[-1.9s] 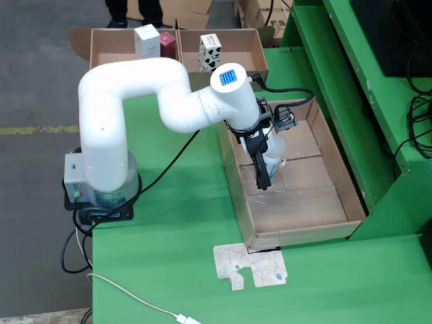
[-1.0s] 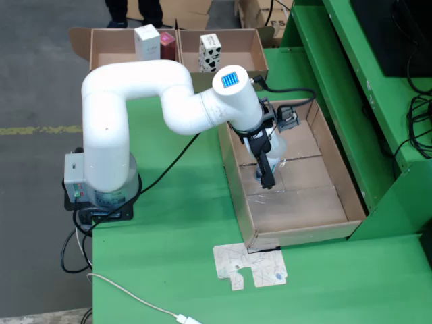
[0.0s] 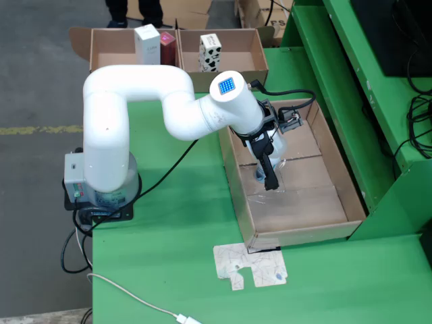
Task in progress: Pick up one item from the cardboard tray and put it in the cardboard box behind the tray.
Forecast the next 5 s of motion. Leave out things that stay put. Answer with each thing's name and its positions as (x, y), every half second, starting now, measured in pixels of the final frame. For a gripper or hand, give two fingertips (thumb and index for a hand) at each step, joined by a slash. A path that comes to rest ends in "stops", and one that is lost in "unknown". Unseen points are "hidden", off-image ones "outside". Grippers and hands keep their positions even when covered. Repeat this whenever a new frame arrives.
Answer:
black two-finger gripper: (272, 188)/(267, 151) (274, 190)/(269, 152) (275, 194)/(271, 156) (278, 198)/(274, 160) (278, 194)/(274, 155) (279, 189)/(273, 151) (279, 186)/(274, 148) (280, 184)/(274, 146) (281, 182)/(275, 145) stops

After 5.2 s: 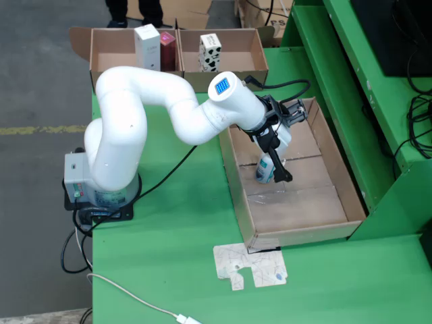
black two-finger gripper: (286, 180)/(279, 143) (288, 181)/(281, 144) (290, 182)/(283, 145) (291, 181)/(284, 144) (287, 176)/(280, 140) (283, 173)/(276, 136) (279, 171)/(273, 135) (276, 169)/(270, 134) (274, 170)/(268, 135) (272, 174)/(267, 138) (270, 177)/(265, 141)

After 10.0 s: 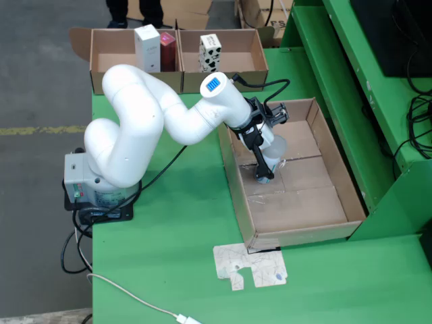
black two-finger gripper: (269, 178)/(265, 142) (271, 177)/(267, 141) (277, 176)/(272, 141) (280, 176)/(275, 140) (280, 176)/(275, 140) (280, 176)/(275, 140) (281, 175)/(275, 141) (282, 171)/(277, 146) stops

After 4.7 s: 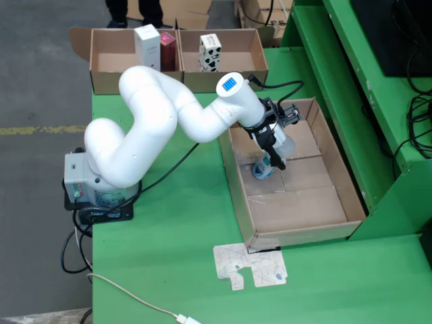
white bottle with teal label and translucent cap: (274, 157) (274, 157) (274, 157) (275, 156) (277, 155) (277, 155) (279, 154) (282, 151) (281, 150) stops
black two-finger gripper: (282, 168)/(277, 148) (282, 168)/(277, 148) (282, 168)/(277, 148) (283, 168)/(278, 148) (285, 167)/(281, 147) (285, 167)/(281, 147) (286, 166)/(282, 146) (289, 164)/(285, 144) (289, 163)/(284, 142) stops
human hand on the right: outside outside (387, 323)/(404, 320) outside outside outside (398, 323)/(414, 323) outside outside outside outside

